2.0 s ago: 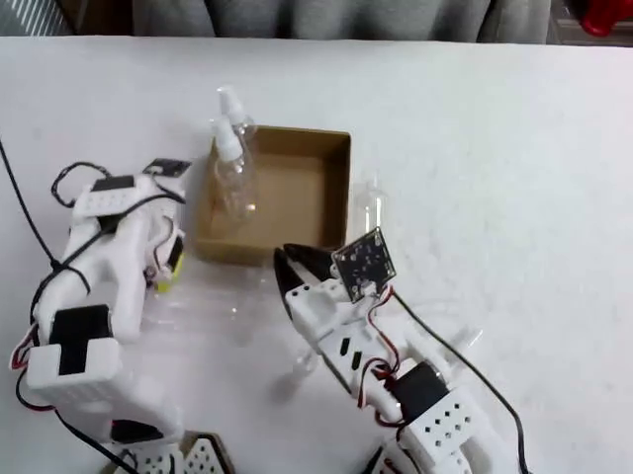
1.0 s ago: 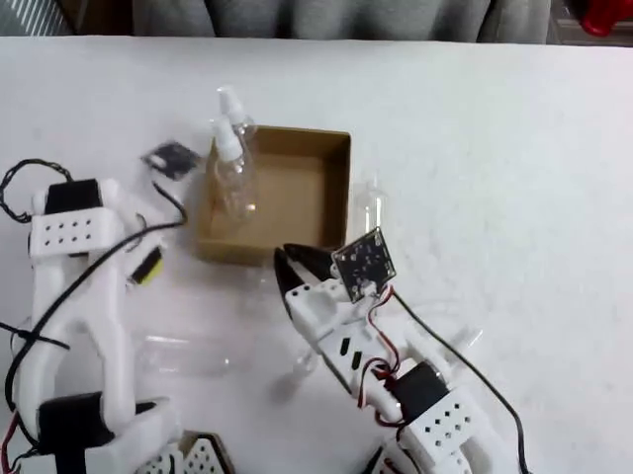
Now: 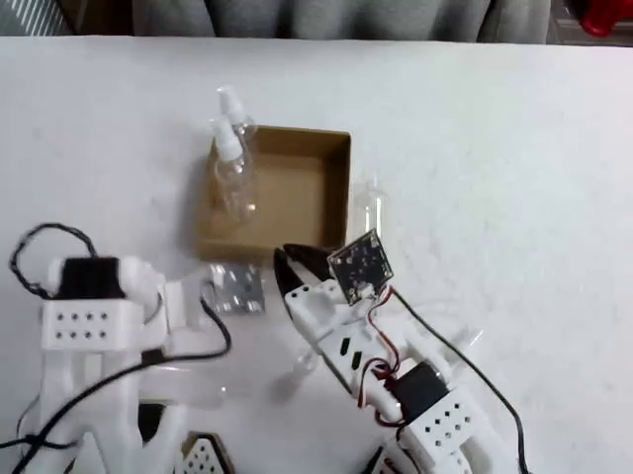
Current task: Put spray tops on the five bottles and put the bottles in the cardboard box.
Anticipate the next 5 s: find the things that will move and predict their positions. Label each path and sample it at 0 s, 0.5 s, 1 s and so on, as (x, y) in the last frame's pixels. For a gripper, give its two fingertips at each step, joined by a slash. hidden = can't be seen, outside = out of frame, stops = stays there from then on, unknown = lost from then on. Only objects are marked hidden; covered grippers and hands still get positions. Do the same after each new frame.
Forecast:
clear plastic bottle: (178, 385) (178, 385) (178, 385) (178, 385) (178, 385) (178, 385) (181, 380) (189, 345) (174, 292) (151, 279) (142, 273)
white spray top: (308, 362) (324, 349) stops
left gripper: (151, 341)/(153, 366) (188, 360)/(175, 398) (203, 360)/(193, 401) (204, 361)/(197, 404) (201, 362)/(198, 405) (201, 363)/(202, 406) (205, 359)/(210, 398) (213, 320)/(238, 354) (181, 267)/(220, 294) (141, 256)/(184, 263) (124, 250)/(170, 249)
right gripper: (277, 249)/(285, 245) (361, 204)/(371, 203) (362, 202)/(371, 201) (355, 204)/(364, 203) (355, 204)/(364, 203) (355, 204)/(364, 203) (354, 204)/(363, 203) (354, 204)/(363, 203) (353, 214)/(362, 212) (348, 262)/(358, 257) (345, 306)/(350, 292)

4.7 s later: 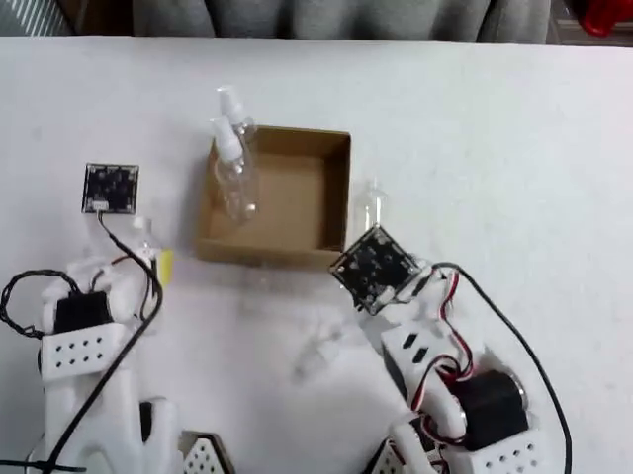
clear plastic bottle: (142, 274) (142, 272) (141, 272) (141, 272) (141, 272) (141, 273) (139, 276) (148, 247) (195, 209) (218, 210) (234, 221)
white spray top: (324, 349) (324, 349) (324, 349) (324, 349) (323, 349) (326, 338) (369, 271) (422, 214) (483, 137) (428, 117) (343, 113)
left gripper: (125, 252)/(170, 251) (124, 249)/(169, 248) (124, 248)/(169, 247) (124, 248)/(169, 247) (124, 248)/(169, 247) (123, 249)/(168, 248) (121, 251)/(166, 250) (132, 222)/(179, 222) (172, 177)/(230, 181) (196, 180)/(255, 197) (214, 196)/(270, 227)
right gripper: (346, 281)/(356, 275) (344, 323)/(346, 303) (336, 354)/(331, 326) (322, 368)/(312, 339) (317, 367)/(309, 343) (318, 345)/(320, 332) (360, 273)/(375, 261) (406, 216)/(431, 209) (461, 119)/(495, 122) (395, 94)/(426, 91) (298, 90)/(322, 78)

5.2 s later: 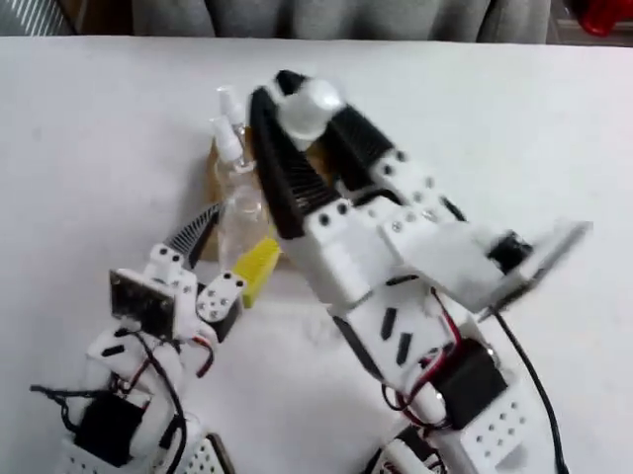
clear plastic bottle: (240, 225) (237, 229) (235, 230) (233, 230) (232, 231) (232, 231) (232, 231) (232, 231) (227, 228) (217, 220) (215, 205)
white spray top: (309, 112) (292, 117) (273, 123) (254, 131) (237, 173) (239, 180) (238, 179) (237, 176) (227, 173) (212, 161) (199, 137)
left gripper: (222, 202)/(276, 239) (217, 200)/(270, 231) (215, 199)/(266, 230) (214, 199)/(263, 232) (212, 199)/(261, 232) (212, 199)/(261, 232) (213, 199)/(261, 231) (212, 198)/(261, 229) (204, 196)/(258, 218) (191, 187)/(251, 196) (188, 172)/(242, 174)
right gripper: (259, 88)/(281, 73) (246, 94)/(267, 81) (234, 103)/(255, 92) (221, 115)/(244, 106) (198, 155)/(237, 131) (211, 150)/(239, 128) (241, 164)/(251, 157) (253, 177)/(263, 172) (284, 183)/(293, 178) (311, 223)/(319, 217) (259, 276)/(267, 269)

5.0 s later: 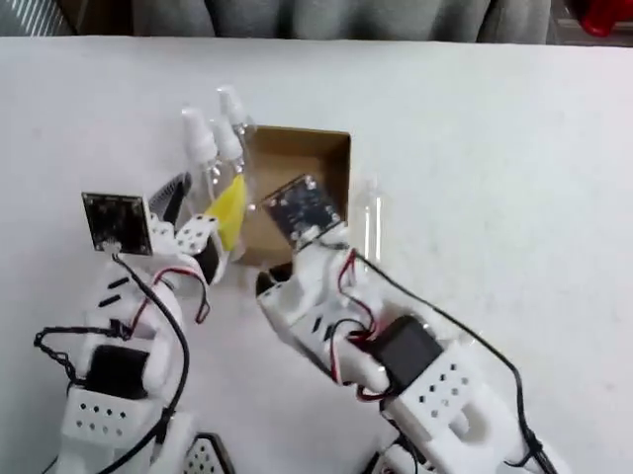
clear plastic bottle: (215, 205) (215, 205) (210, 213) (211, 198) (212, 193) (211, 188) (215, 189) (217, 195) (220, 197) (223, 205) (226, 210)
white spray top: (199, 137) (199, 137) (193, 148) (187, 170) (191, 161) (193, 152) (200, 151) (203, 156) (207, 159) (213, 169) (216, 174)
left gripper: (188, 172)/(242, 174) (188, 172)/(242, 174) (183, 181)/(238, 183) (182, 181)/(240, 181) (184, 171)/(240, 173) (185, 167)/(235, 168) (190, 168)/(239, 170) (193, 174)/(242, 177) (196, 176)/(246, 179) (200, 187)/(248, 191) (203, 193)/(251, 198)
right gripper: (259, 276)/(267, 269) (217, 279)/(226, 270) (206, 275)/(222, 253) (224, 256)/(235, 244) (249, 249)/(257, 244) (278, 233)/(287, 230) stops

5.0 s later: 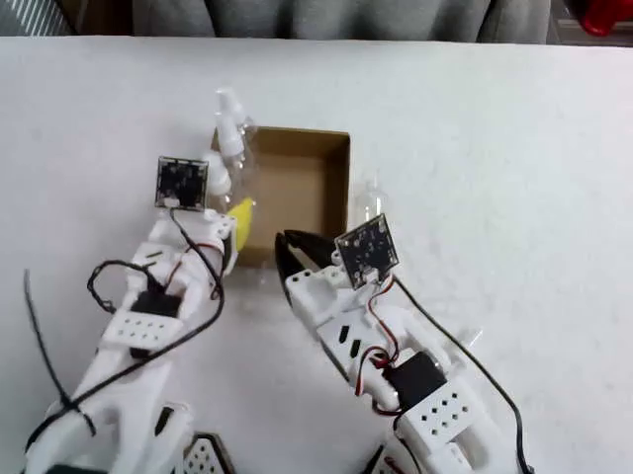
white spray top: (216, 174) (220, 176) (220, 181) (221, 183) stops
left gripper: (203, 193)/(251, 198) (205, 195)/(254, 201) (206, 198)/(254, 202) (204, 199)/(260, 206) (202, 199)/(267, 210) (199, 200)/(274, 216) (193, 208)/(277, 230) (186, 215)/(280, 244) (178, 259)/(230, 275) (161, 271)/(175, 275) (161, 271)/(175, 275)
right gripper: (278, 233)/(287, 230) (278, 233)/(287, 230) (279, 235)/(287, 232) (279, 236)/(287, 233) (279, 236)/(287, 233) (279, 236)/(287, 233) (279, 237)/(287, 234) (280, 238)/(288, 235) (280, 238)/(288, 235) (328, 247)/(337, 240) (414, 265)/(424, 259)

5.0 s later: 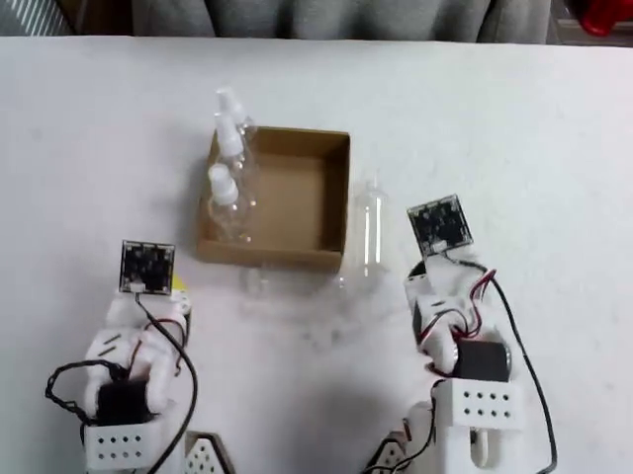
white spray top: (354, 325) (354, 325) (354, 325) (354, 325) (354, 325) (354, 325) (287, 304) (220, 288) (222, 294) stops
clear plastic bottle: (294, 289) (294, 289) (294, 289) (294, 289) (294, 289) (294, 289) (294, 289) (296, 289) (308, 291) stops
right gripper: (414, 265)/(424, 259) (415, 263)/(427, 258) (384, 299)/(389, 281) (366, 320)/(368, 297) (358, 330)/(358, 309) (354, 331)/(353, 316) (279, 310)/(289, 296) (214, 299)/(226, 283) (212, 308)/(239, 278) (304, 308)/(333, 288) (397, 307)/(427, 297)

